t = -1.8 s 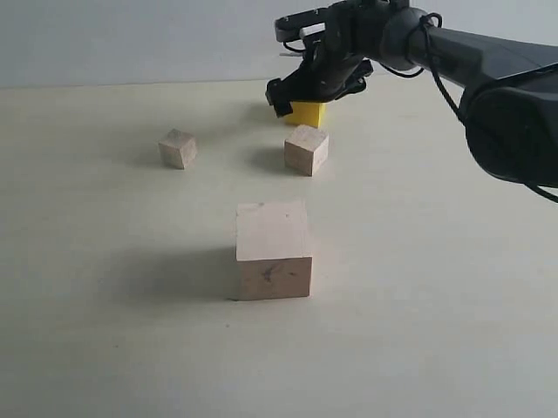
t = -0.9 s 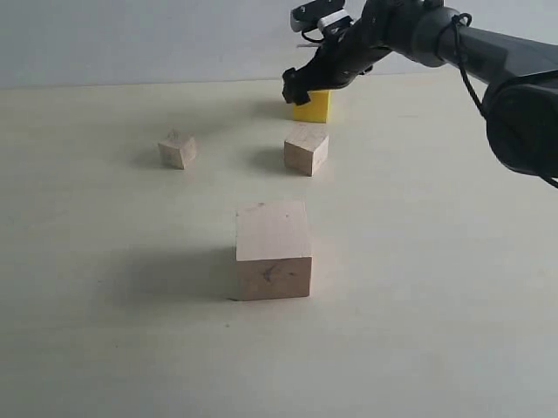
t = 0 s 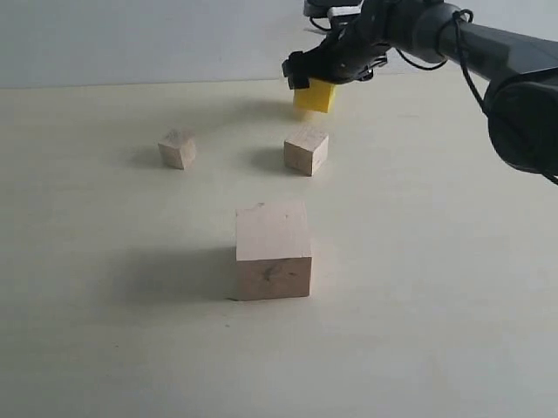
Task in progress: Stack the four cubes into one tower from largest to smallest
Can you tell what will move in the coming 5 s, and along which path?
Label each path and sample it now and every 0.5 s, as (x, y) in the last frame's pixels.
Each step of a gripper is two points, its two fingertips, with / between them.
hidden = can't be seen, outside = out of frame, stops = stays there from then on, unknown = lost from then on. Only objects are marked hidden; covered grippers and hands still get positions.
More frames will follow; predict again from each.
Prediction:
yellow cube: (315, 94) (328, 51) (366, 32) (399, 25) (338, 99) (286, 156) (275, 181) (266, 195) (265, 201) (276, 209) (276, 199)
robot's right gripper: (292, 82)/(338, 78) (300, 41)/(350, 35) outside (366, 10)/(435, 0) (293, 91)/(362, 65) (239, 180)/(305, 139) (237, 203)/(298, 164) (225, 220)/(287, 182) (222, 220)/(283, 180) (240, 227)/(300, 189) (238, 215)/(300, 180)

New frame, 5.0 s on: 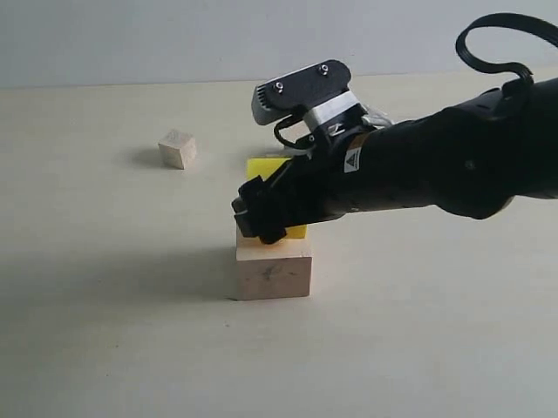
yellow cube: (276, 199) (274, 212) stops
robot's right gripper: (238, 215)/(300, 180) (237, 229)/(299, 193) (233, 225)/(295, 190) (236, 230)/(297, 192) (237, 231)/(297, 193) (236, 242)/(300, 190) (232, 205)/(301, 150) (291, 100)/(368, 68) (301, 106)/(366, 79) (307, 117)/(361, 90) (299, 141)/(346, 114)

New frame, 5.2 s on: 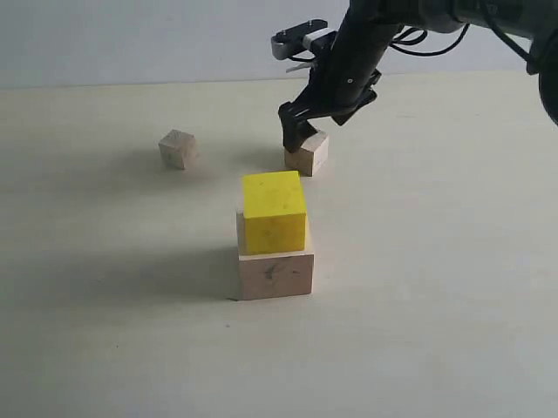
medium wooden cube: (306, 150) (310, 149) (323, 113) (335, 72) (344, 44) (303, 101) (282, 135) (283, 158) (279, 163) (277, 167) (275, 173)
robot's right gripper: (289, 148)/(335, 122) (286, 153)/(325, 130) (305, 127)/(333, 112) (316, 32)/(356, 24) (310, 19)/(364, 9) (260, 109)/(317, 95) (241, 134)/(299, 123) (246, 164)/(303, 155) (243, 161)/(301, 155) (242, 167)/(300, 162) (239, 174)/(296, 170)

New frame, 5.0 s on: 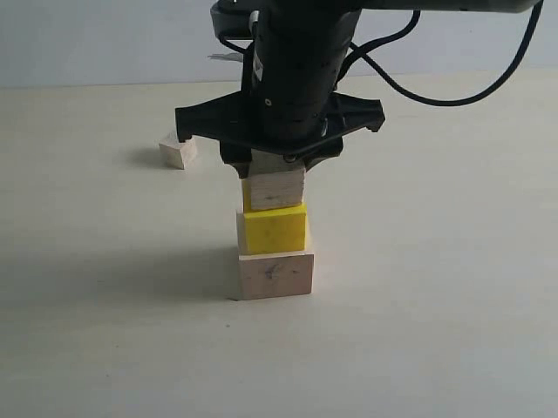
robot's right gripper: (239, 174)/(296, 170) (240, 174)/(297, 170) (232, 182)/(305, 176) (216, 175)/(318, 167) (199, 189)/(307, 177) (196, 211)/(306, 197) (197, 212)/(306, 197) (237, 136)/(353, 113) (342, 8)/outside (500, 14)/outside outside

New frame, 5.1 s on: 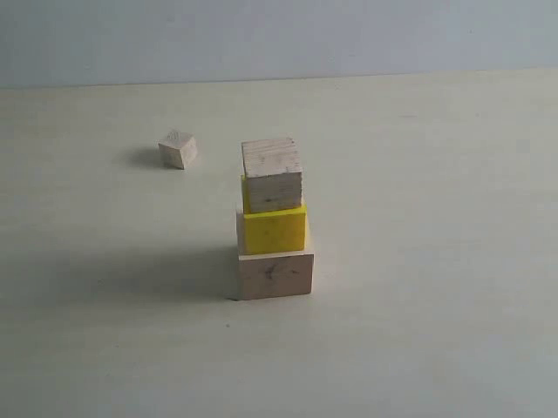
small wooden cube: (177, 149) (177, 149) (177, 149) (177, 149) (177, 149) (176, 141) (175, 129) (171, 73) (187, 10) hidden hidden
robot's left gripper: outside (29, 194)/(30, 194) (131, 147)/(133, 147) (129, 124)/(176, 133) (158, 136)/(199, 146) (166, 151)/(199, 159) (166, 129)/(192, 135) (156, 75)/(187, 72) (176, 14)/(214, 8) outside outside

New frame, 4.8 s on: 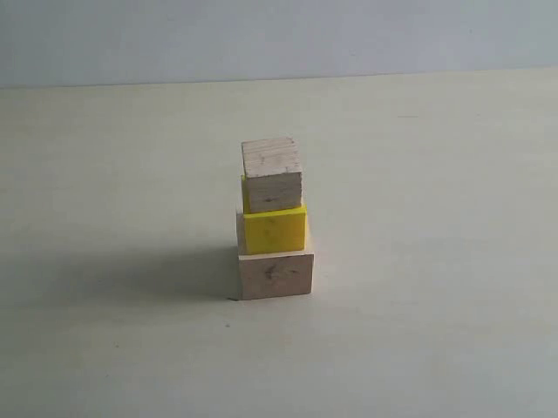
small wooden cube: hidden (194, 2) (276, 73) (270, 96) (278, 131) (277, 131) (272, 132) (267, 133) stops
robot's left gripper: outside outside (257, 81)/(315, 74) (251, 110)/(306, 99) (256, 138)/(308, 129) (256, 138)/(308, 129) (254, 136)/(305, 127) (245, 142)/(295, 135) (248, 145)/(298, 136) (248, 145)/(298, 136) (227, 154)/(317, 141)

